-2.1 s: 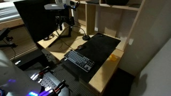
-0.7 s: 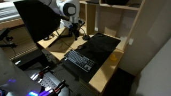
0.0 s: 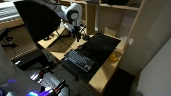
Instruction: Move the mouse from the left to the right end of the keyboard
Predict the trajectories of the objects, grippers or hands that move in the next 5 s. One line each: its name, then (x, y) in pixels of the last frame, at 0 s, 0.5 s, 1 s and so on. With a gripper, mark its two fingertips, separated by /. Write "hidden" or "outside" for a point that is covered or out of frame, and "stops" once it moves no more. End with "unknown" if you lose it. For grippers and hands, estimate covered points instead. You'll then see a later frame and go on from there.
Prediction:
gripper: (78, 42)/(74, 38) (80, 45)/(77, 41) (80, 46)/(77, 42) (81, 48)/(78, 44) (82, 48)/(79, 43) (81, 48)/(79, 43) (81, 49)/(78, 44) (81, 49)/(78, 45) (82, 50)/(80, 46) (83, 49)/(81, 46) (84, 49)/(83, 45)

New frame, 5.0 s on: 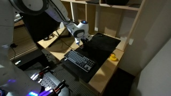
black wired computer mouse: (84, 46) (85, 45) (92, 46) (98, 50) (98, 58) (98, 64) (96, 68) stops
gripper: (84, 49)/(83, 45) (86, 48)/(86, 44) (94, 50)/(94, 46) (99, 55)/(102, 50) (101, 62)/(104, 57) (99, 69)/(104, 64) (96, 74)/(101, 71) (96, 74)/(101, 72) (95, 74)/(102, 74) (95, 73)/(102, 74) (97, 71)/(106, 70)

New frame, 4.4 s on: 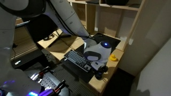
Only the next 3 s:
black wired computer mouse: (96, 69) (96, 68) (96, 68) (97, 68) (98, 68) (100, 68) (102, 68)
gripper: (95, 74)/(101, 74) (96, 72)/(105, 71) (99, 68)/(107, 65) (99, 71)/(105, 65) (103, 69)/(105, 61) (105, 76)/(105, 67) (105, 76)/(105, 67)

